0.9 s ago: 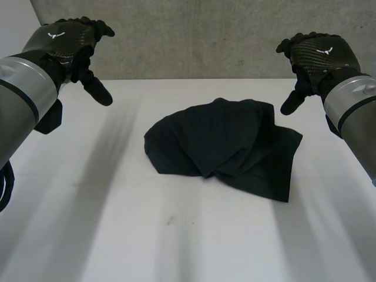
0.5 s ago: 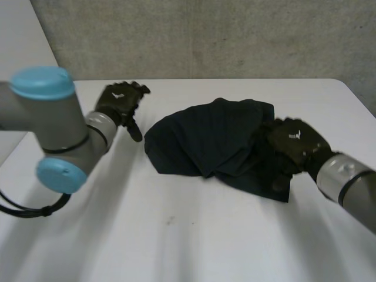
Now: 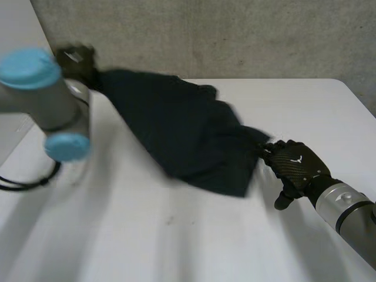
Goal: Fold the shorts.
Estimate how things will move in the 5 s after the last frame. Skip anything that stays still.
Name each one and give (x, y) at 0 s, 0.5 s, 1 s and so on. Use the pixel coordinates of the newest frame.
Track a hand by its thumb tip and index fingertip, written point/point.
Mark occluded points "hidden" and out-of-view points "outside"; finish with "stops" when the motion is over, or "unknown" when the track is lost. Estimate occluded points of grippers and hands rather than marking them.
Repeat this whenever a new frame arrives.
dark shorts: (185, 132) (162, 123) (165, 130) (168, 136) (165, 149) (145, 181) (148, 188) (145, 184) (141, 178) (148, 159) (159, 128)
left robot hand: (98, 83)/(97, 70) (222, 102)/(232, 75) (189, 97)/(198, 75) (156, 92)/(163, 74) (132, 97)/(139, 78) (140, 139)/(150, 105) (126, 175)/(130, 147) (121, 155)/(128, 120) (130, 190)/(141, 151) (113, 185)/(123, 150) (74, 114)/(84, 81)
right robot hand: (278, 206)/(258, 147) (284, 204)/(263, 153) (276, 187)/(256, 145) (268, 170)/(249, 138) (253, 160)/(236, 138) (218, 174)/(207, 158) (224, 166)/(214, 151) (225, 163)/(215, 147) (225, 162)/(214, 146) (237, 132)/(225, 114) (256, 82)/(242, 61)

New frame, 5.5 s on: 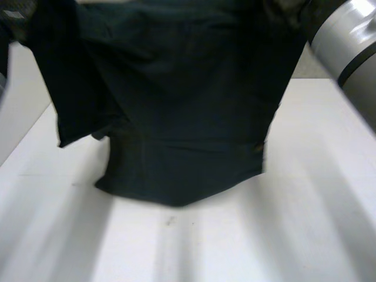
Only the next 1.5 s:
dark shorts: (170, 97) (176, 121) (182, 145) (188, 169)
left robot hand: (35, 42)/(44, 12) (71, 57)/(80, 18) (107, 72)/(115, 25) (142, 87)/(150, 32)
right robot hand: (276, 32)/(258, 9) (268, 58)/(251, 26) (260, 83)/(243, 44) (251, 108)/(235, 61)

